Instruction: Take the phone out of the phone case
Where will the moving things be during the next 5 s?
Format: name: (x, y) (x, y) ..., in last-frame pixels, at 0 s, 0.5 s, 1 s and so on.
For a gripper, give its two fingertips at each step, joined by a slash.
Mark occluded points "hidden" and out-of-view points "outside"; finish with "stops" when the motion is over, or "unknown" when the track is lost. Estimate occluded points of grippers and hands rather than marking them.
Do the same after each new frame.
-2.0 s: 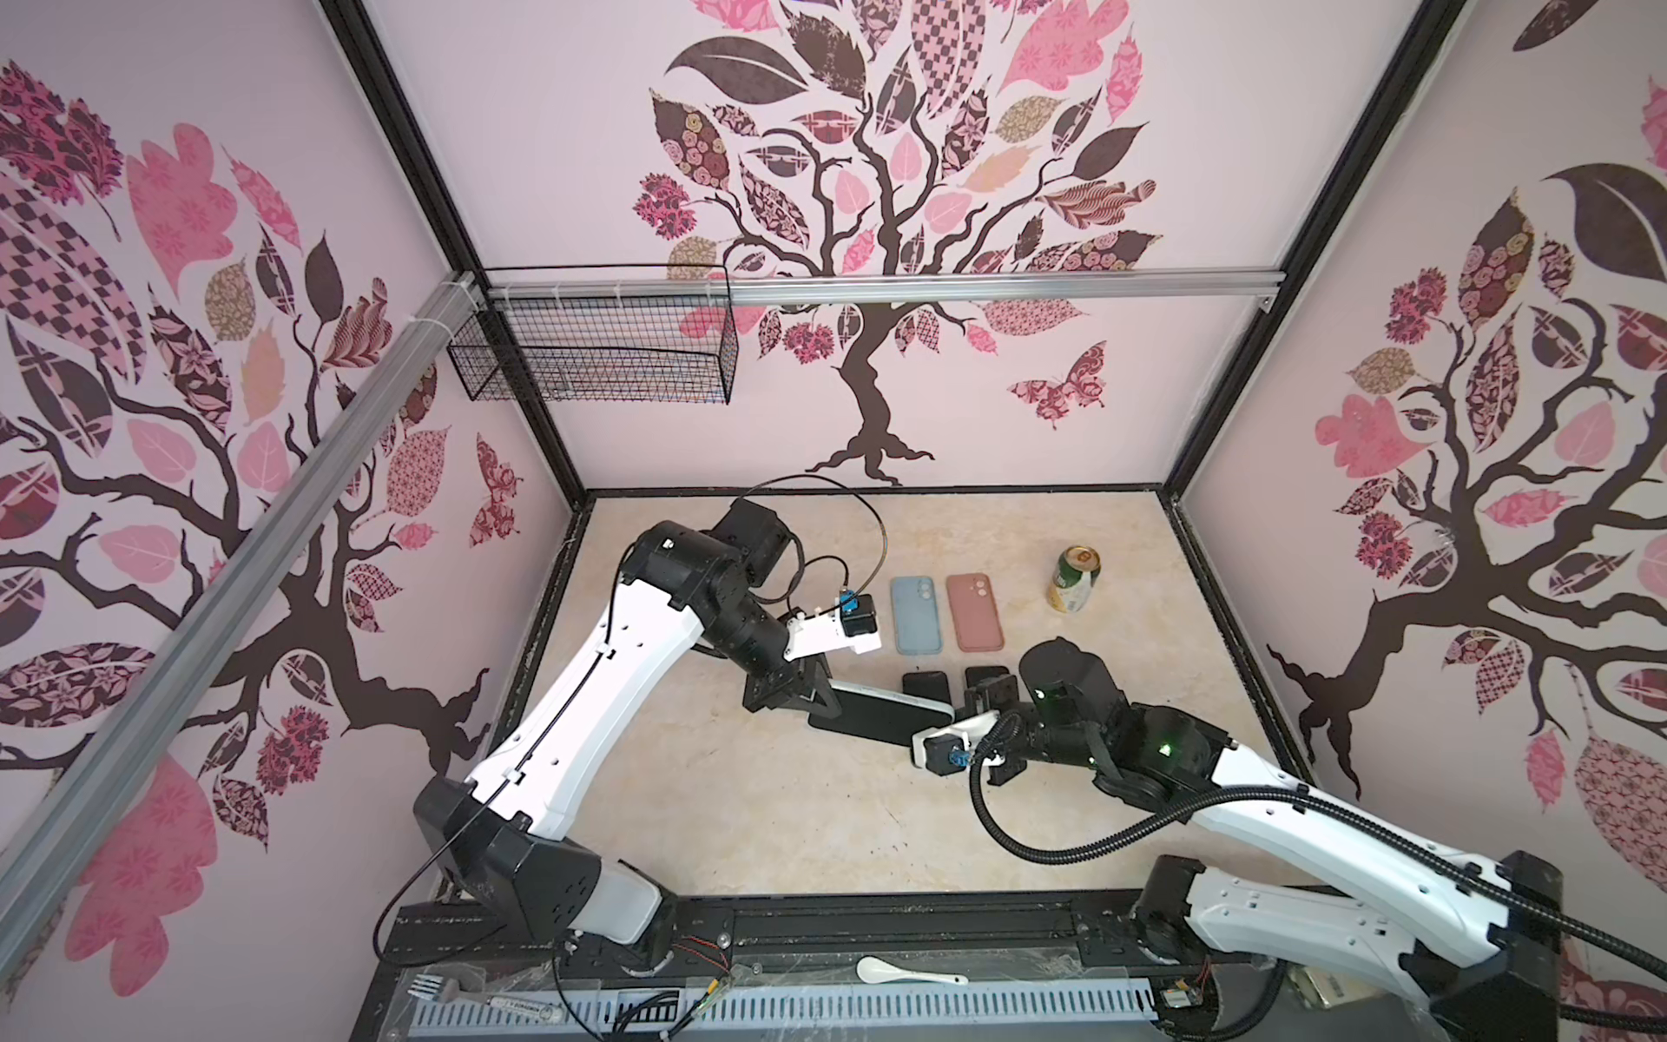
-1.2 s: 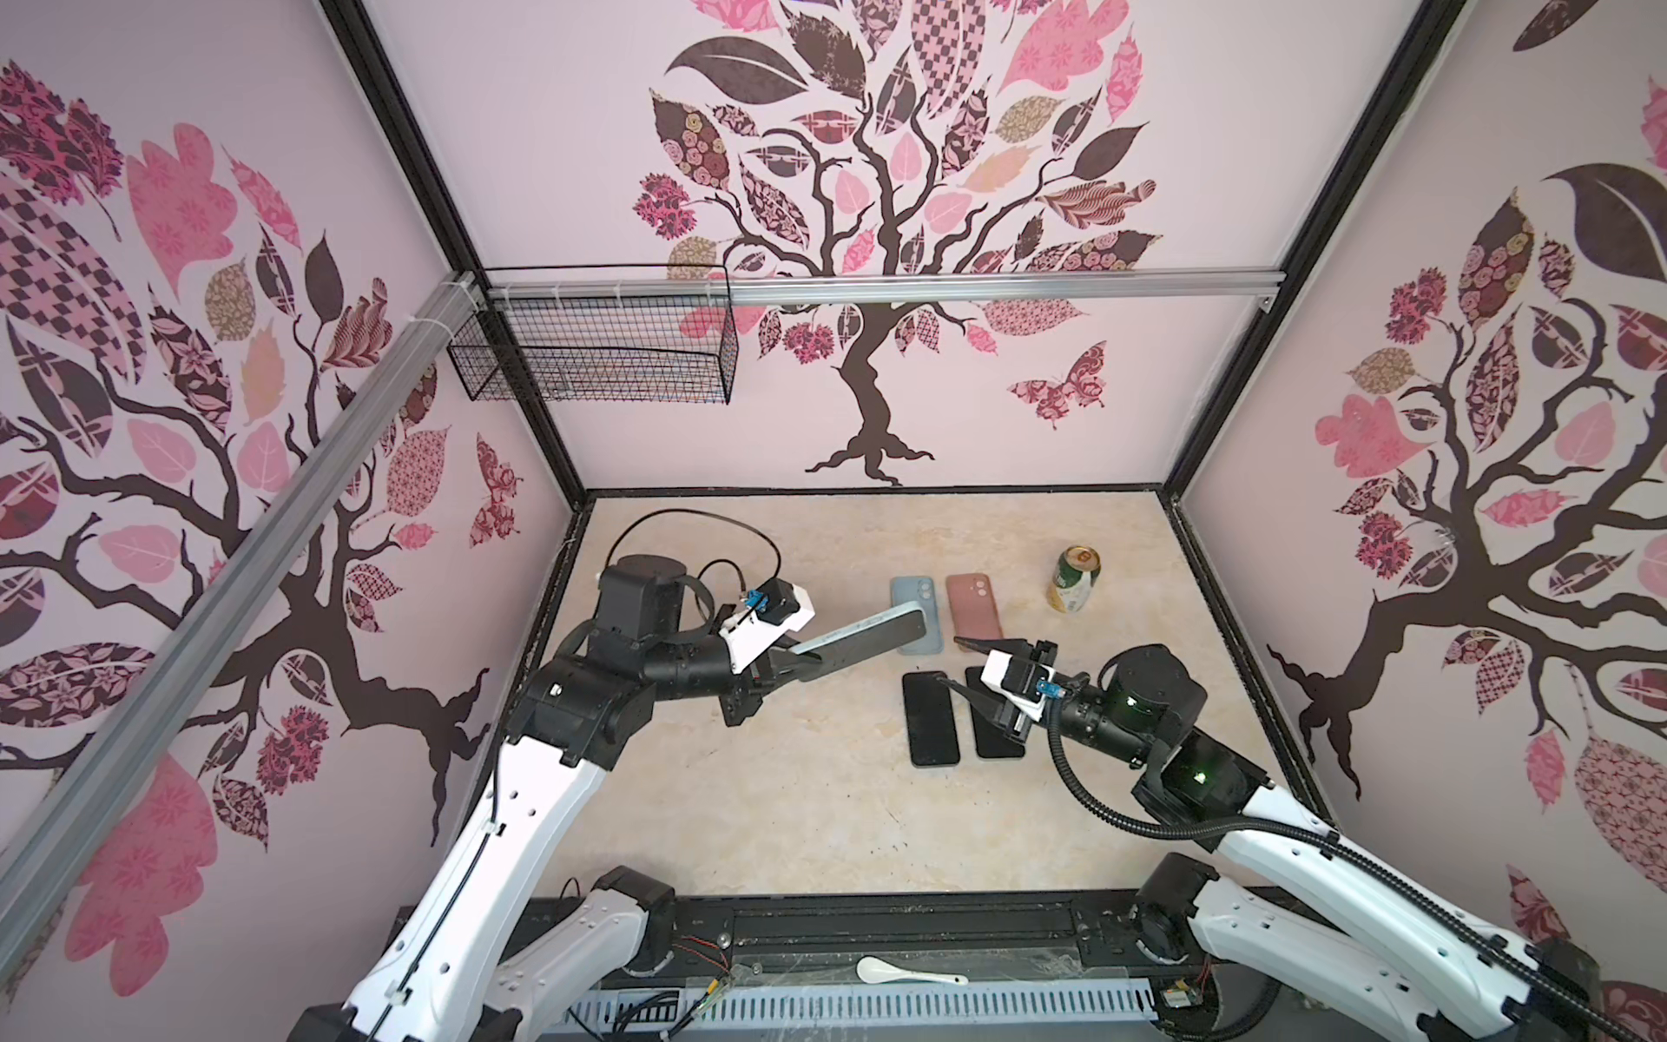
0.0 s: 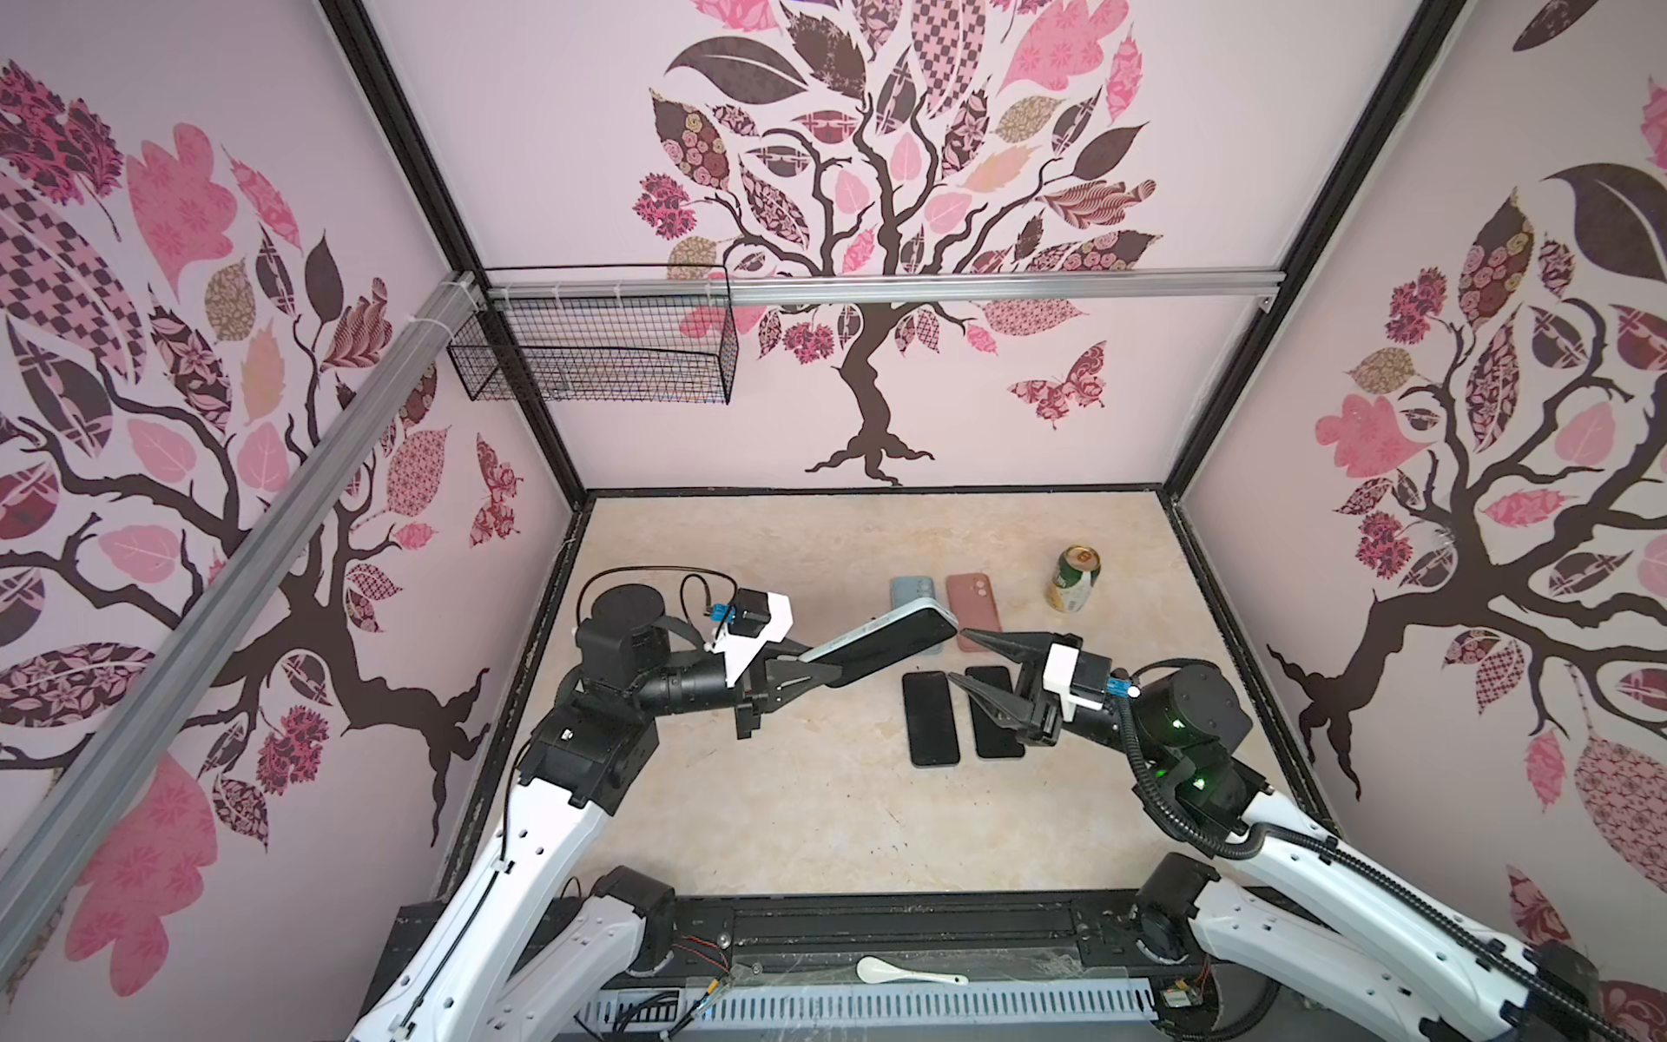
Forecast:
black smartphone: (880, 641) (883, 643) (883, 643) (885, 640) (884, 639) (889, 649) (904, 653) (912, 655) (914, 663) (917, 678) (938, 682)
light blue phone case: (878, 638) (880, 641) (881, 640) (883, 638) (881, 637) (887, 646) (900, 645) (907, 645) (911, 651) (917, 666) (935, 680)
robot's left gripper: (837, 662)/(839, 671) (838, 667)/(840, 676) (837, 668)/(839, 678) (850, 673)/(851, 682) (850, 674)/(851, 683) (852, 687)/(854, 695) (870, 677)/(871, 686) (877, 675)/(877, 685) (877, 666)/(878, 676) (844, 631)/(861, 681) (864, 620)/(885, 667)
robot's right gripper: (949, 672)/(963, 631) (946, 674)/(958, 634) (943, 672)/(954, 632) (944, 657)/(955, 618) (931, 641)/(944, 607) (919, 650)/(931, 618) (930, 660)/(934, 626) (931, 661)/(930, 642) (932, 649)/(932, 635) (915, 668)/(917, 658) (907, 691)/(907, 680)

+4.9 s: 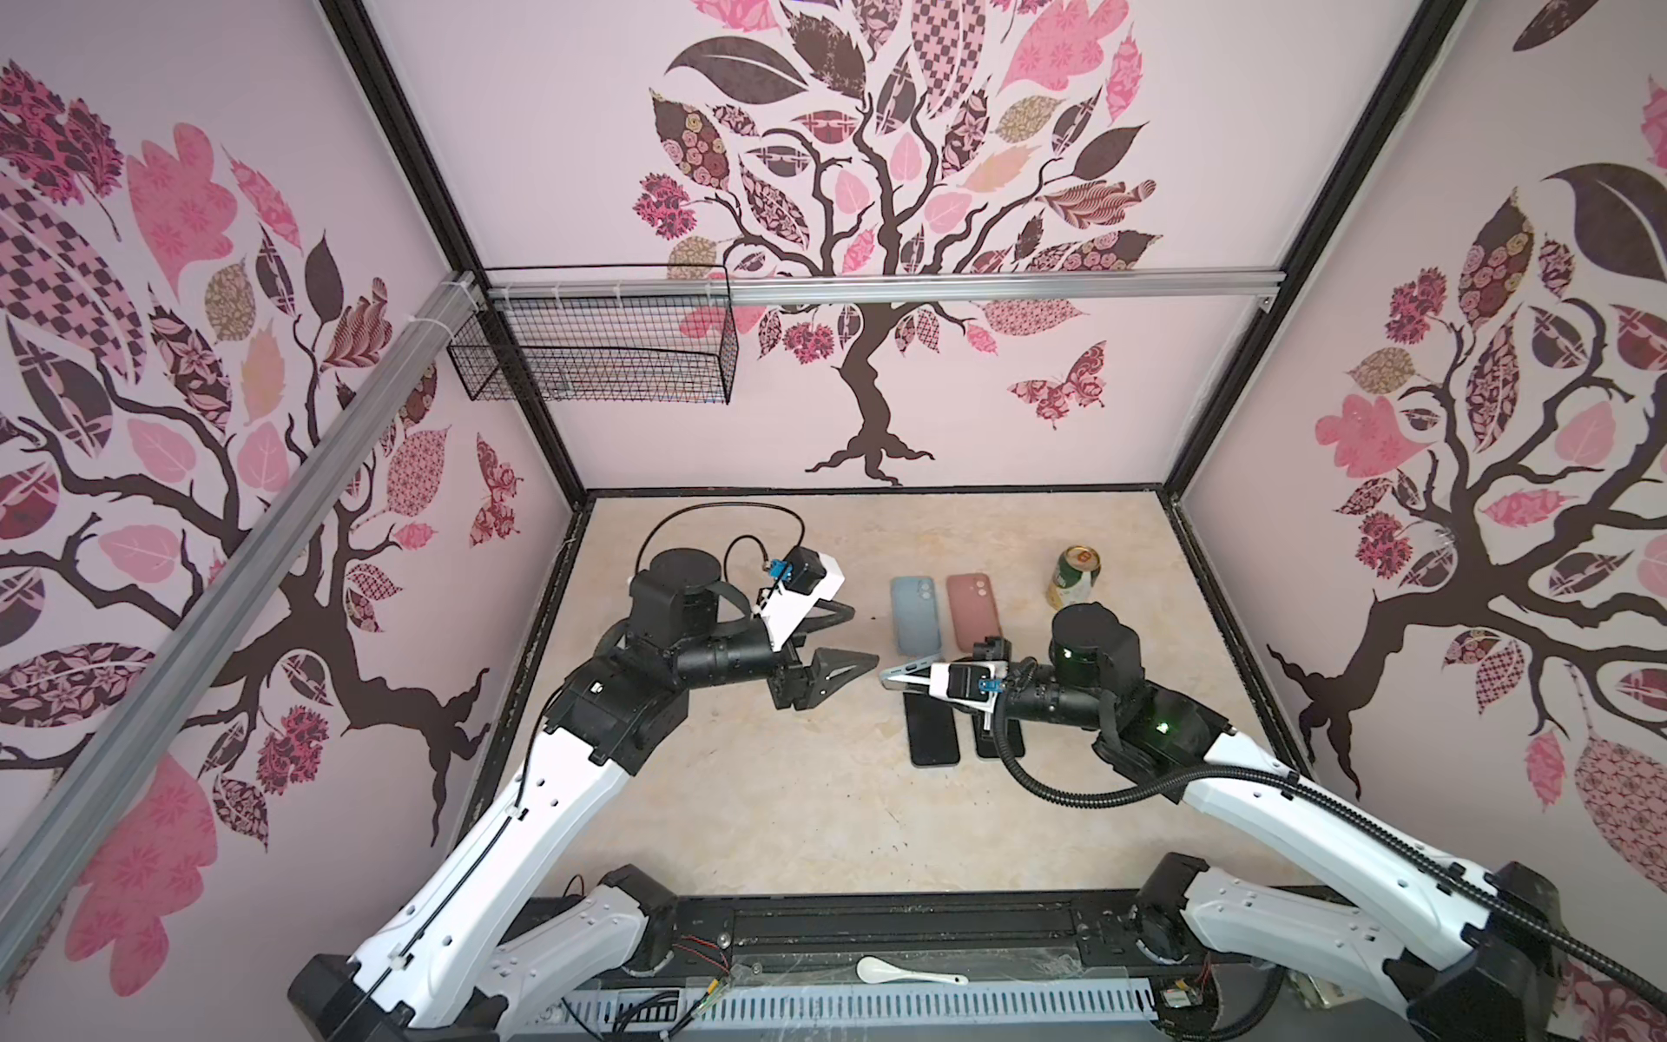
light blue phone case: (935, 677) (938, 696) (938, 696) (937, 696) (920, 688) (859, 651) (827, 640) (806, 630) stops
robot's left gripper: (855, 615)/(876, 661) (886, 644)/(904, 689) (900, 665)/(915, 704) (901, 664)/(914, 696) (897, 684)/(899, 688) (857, 647)/(858, 649) (804, 620)/(806, 622) (787, 619)/(789, 619) (780, 599)/(782, 599) (760, 610)/(776, 601) (730, 610)/(771, 598)
robot's right gripper: (909, 685)/(911, 675) (900, 707)/(900, 696) (901, 710)/(901, 699) (901, 712)/(901, 702) (902, 714)/(902, 703) (917, 708)/(917, 697) (958, 660)/(963, 652) stops

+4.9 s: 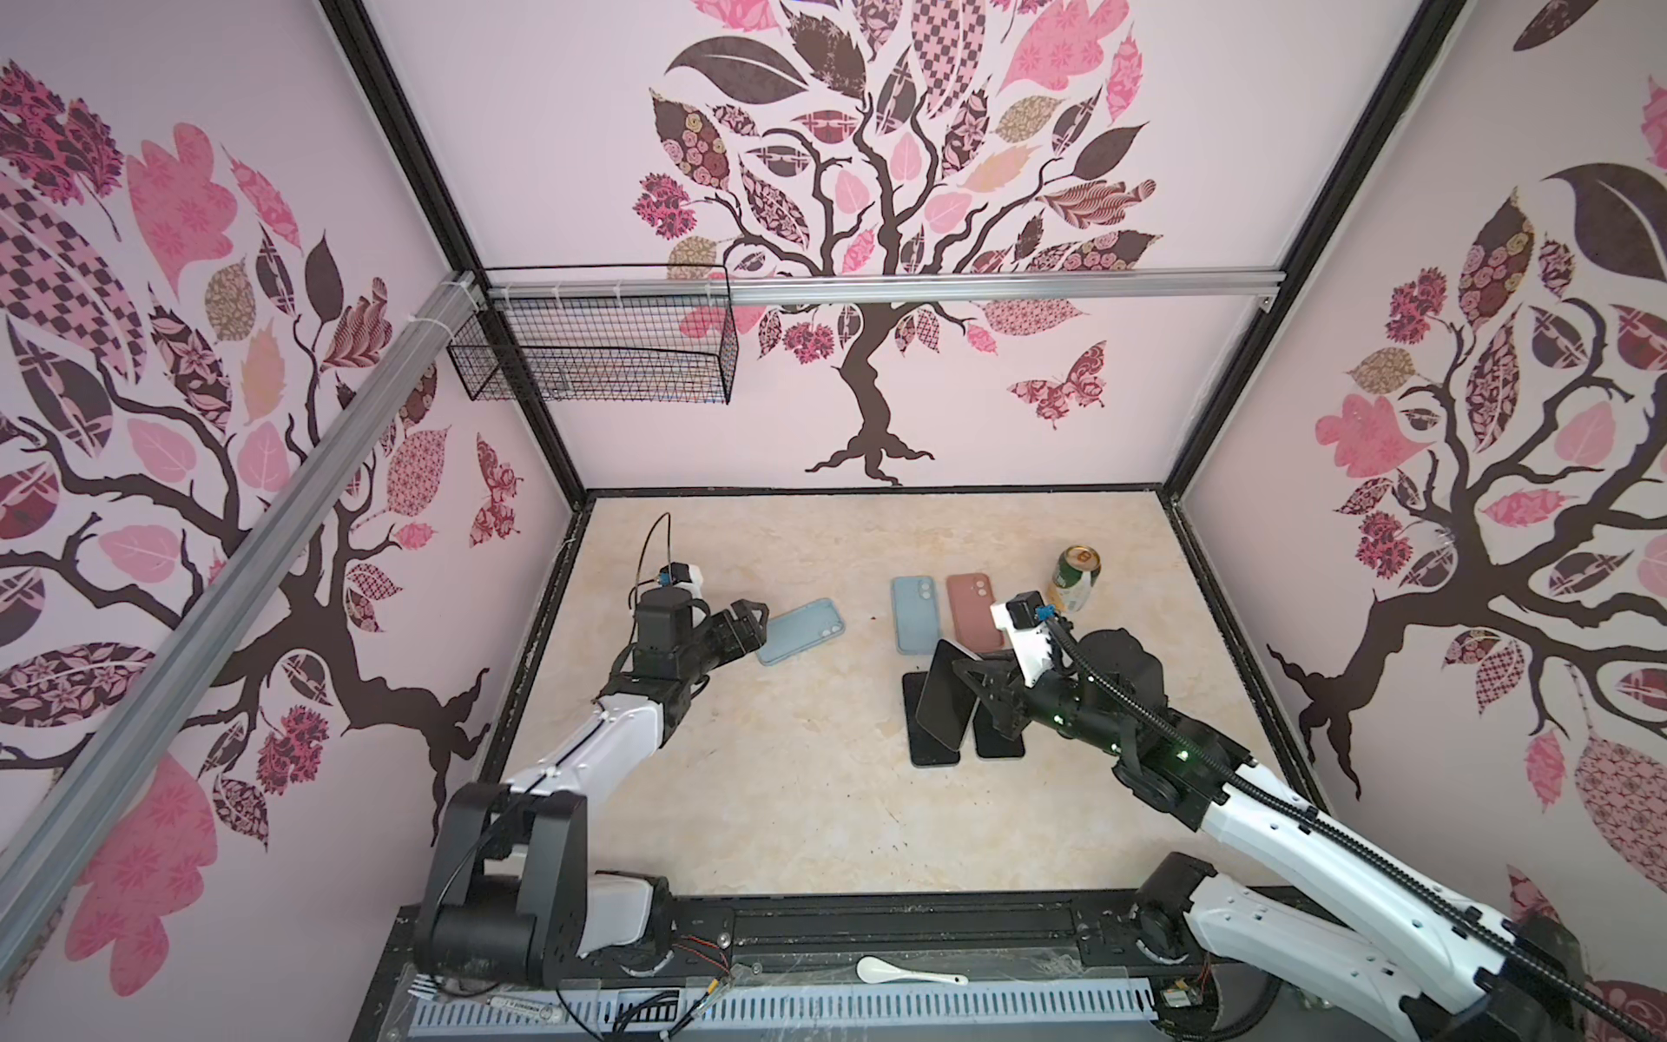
black smartphone: (948, 696) (940, 681) (927, 699) (923, 701) (920, 701) (909, 659) (914, 656) (916, 661) (921, 678) (916, 713) (891, 723)
robot's left gripper: (724, 626)/(765, 608) (810, 640)/(836, 665) (873, 693)/(884, 729) (905, 706)/(908, 722) (909, 708)/(909, 711) (901, 673)/(902, 676) (906, 669)/(906, 672) (908, 674)/(909, 677) (873, 659)/(895, 685) (810, 675)/(852, 688) (793, 693)/(837, 701)
robot's right gripper: (957, 664)/(962, 659) (949, 649)/(951, 646) (940, 665)/(939, 659) (933, 673)/(932, 667) (935, 662)/(934, 654) (953, 655)/(951, 636) (935, 668)/(930, 658) (931, 663)/(930, 661) (935, 662)/(935, 660) (926, 712)/(928, 712) (893, 712)/(896, 714)

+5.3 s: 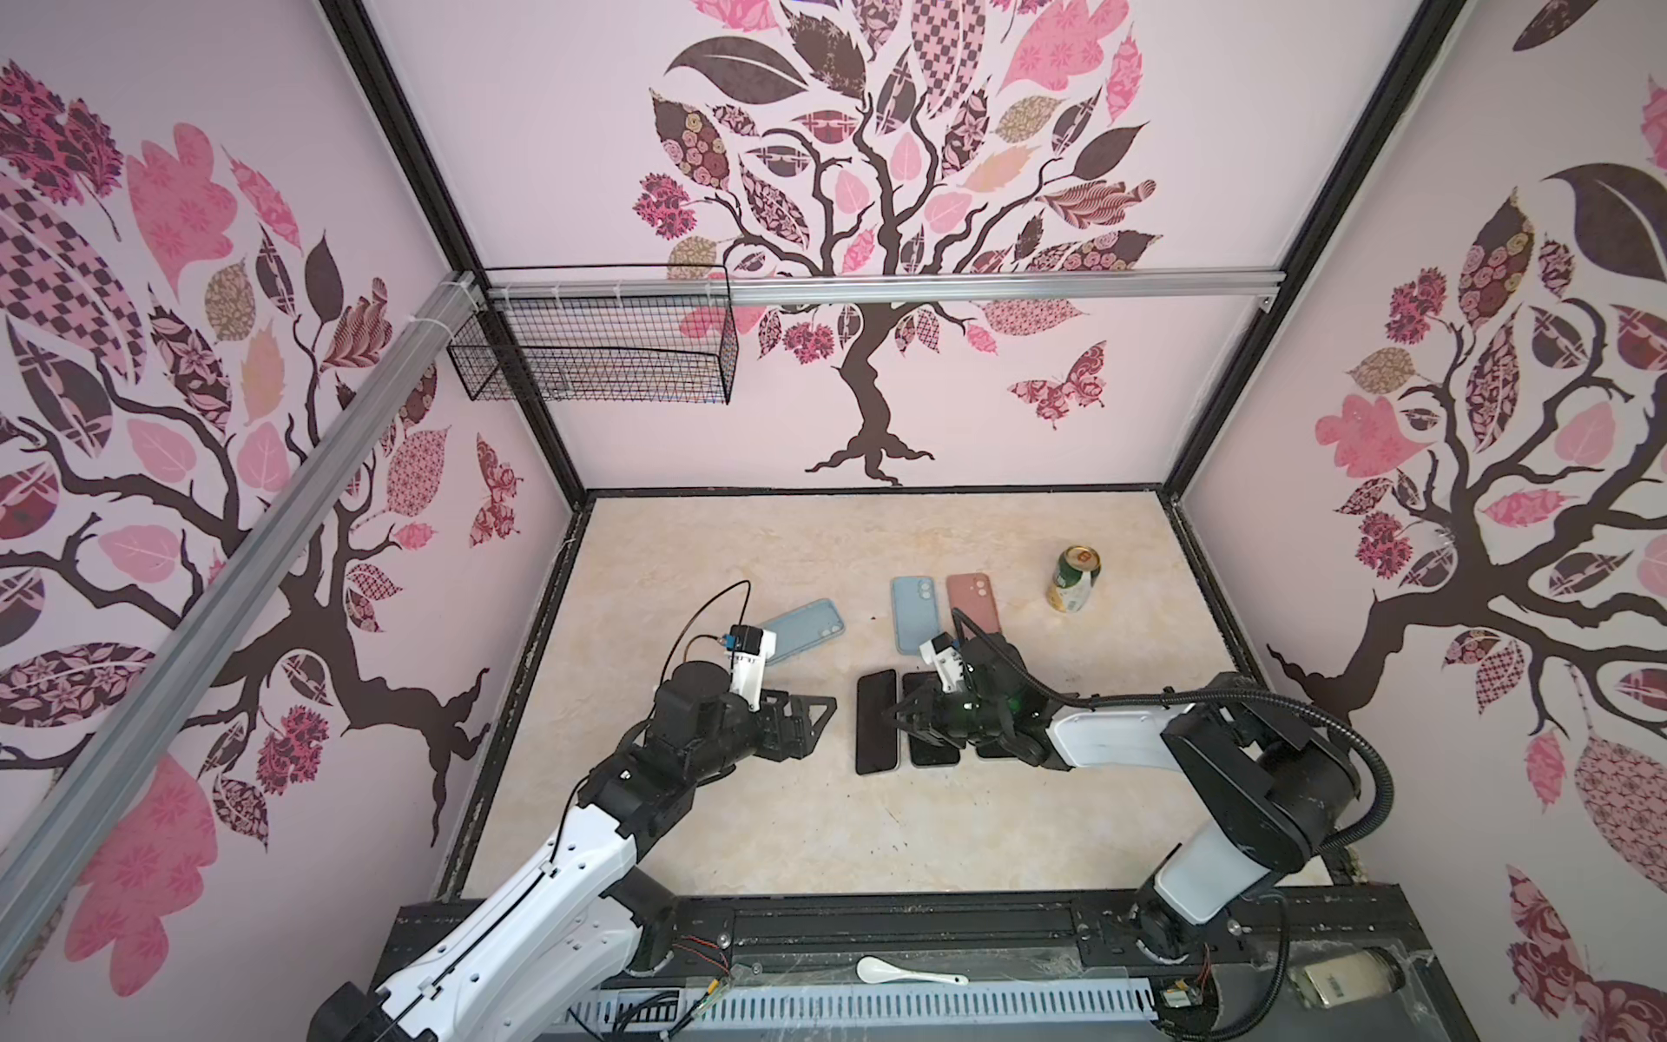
robot's left gripper: (790, 697)/(835, 704) (791, 697)/(836, 705) (791, 700)/(836, 707) (786, 706)/(833, 713) (786, 707)/(832, 714) (764, 694)/(816, 705) (787, 654)/(824, 672) (798, 637)/(826, 654) (799, 632)/(820, 647) stops
robot's right gripper: (885, 717)/(887, 719) (874, 718)/(877, 719) (872, 719)/(875, 720) (873, 718)/(876, 720) (879, 715)/(887, 719) (894, 693)/(906, 695) (904, 665)/(953, 657) (937, 679)/(988, 665) stops

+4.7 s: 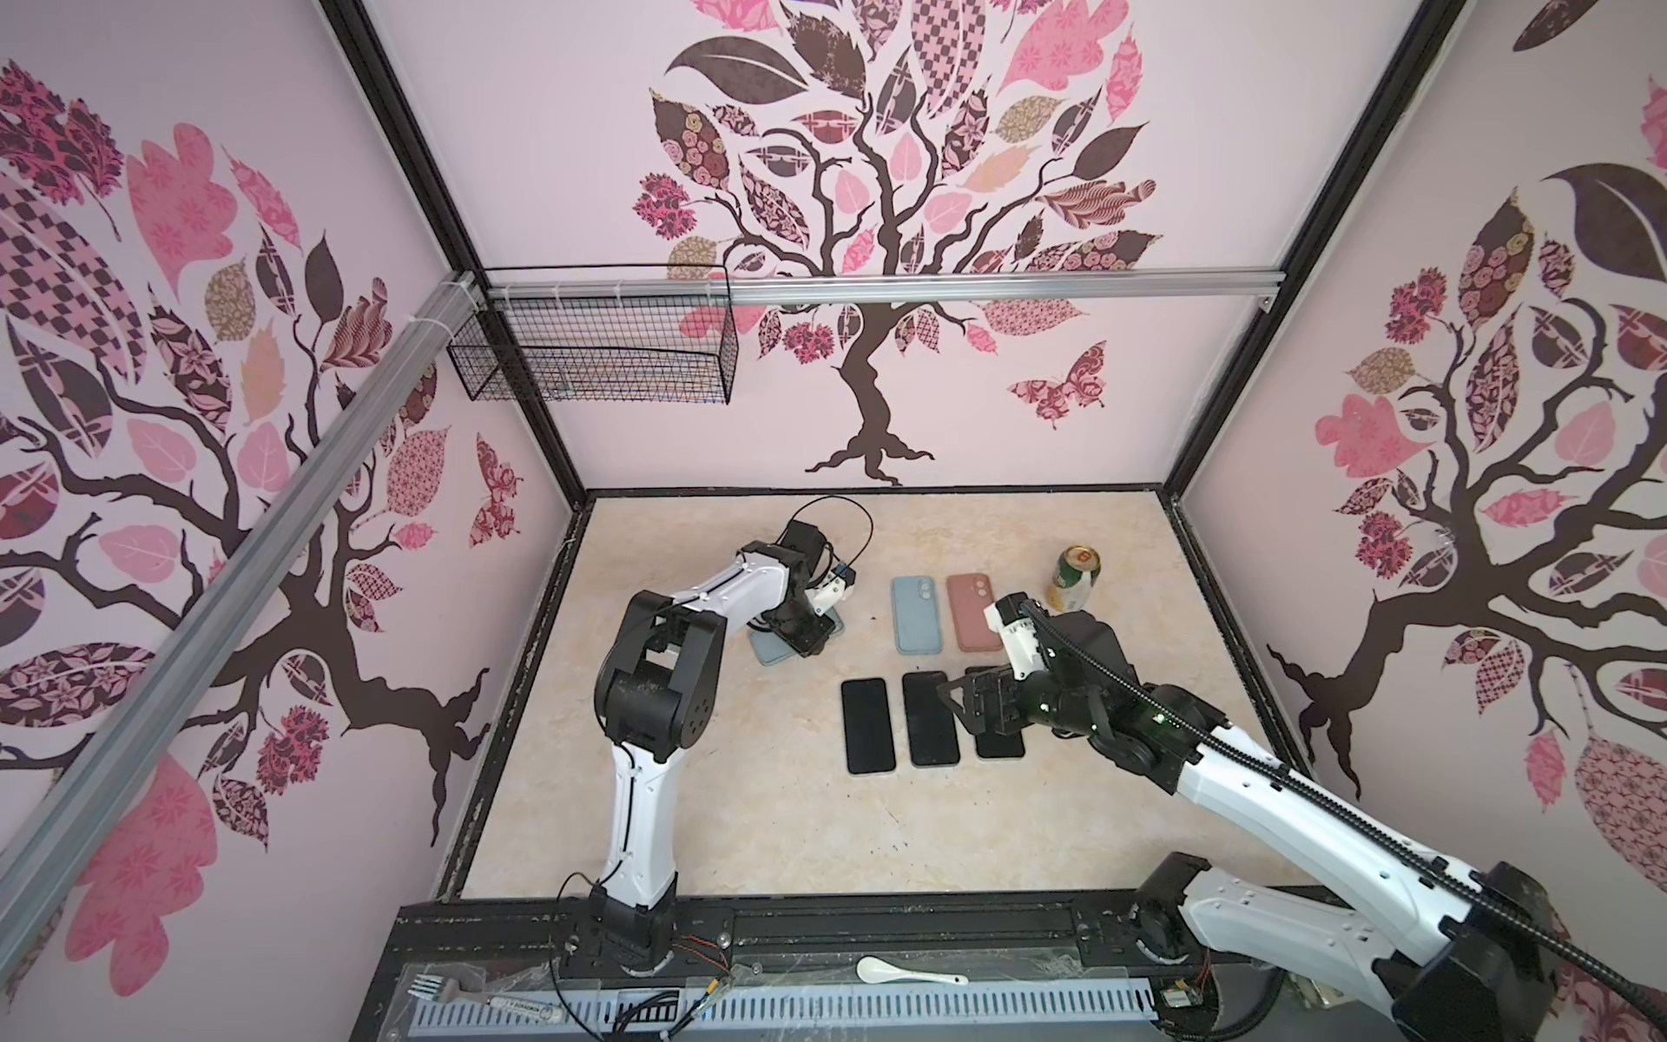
light blue phone case: (794, 633) (787, 643) (800, 641) (829, 618) (851, 606) stops
robot's left gripper: (804, 638)/(817, 648) (809, 641)/(811, 642) (824, 628)/(826, 628) (849, 578)/(851, 578) (865, 593)/(867, 593) (873, 602)/(875, 602) (872, 606)/(877, 606) (862, 589)/(880, 588) (771, 552)/(803, 547) (616, 616)/(686, 596) (605, 624)/(671, 608)
robot's right gripper: (941, 690)/(994, 675) (948, 681)/(1003, 670) (983, 643)/(1045, 646) (993, 636)/(1057, 643) (1012, 630)/(1079, 637) (1018, 635)/(1086, 640) (1017, 638)/(1085, 643) (1017, 639)/(1086, 644) (996, 618)/(1063, 616) (1053, 620)/(1119, 635) (1093, 619)/(1161, 635)

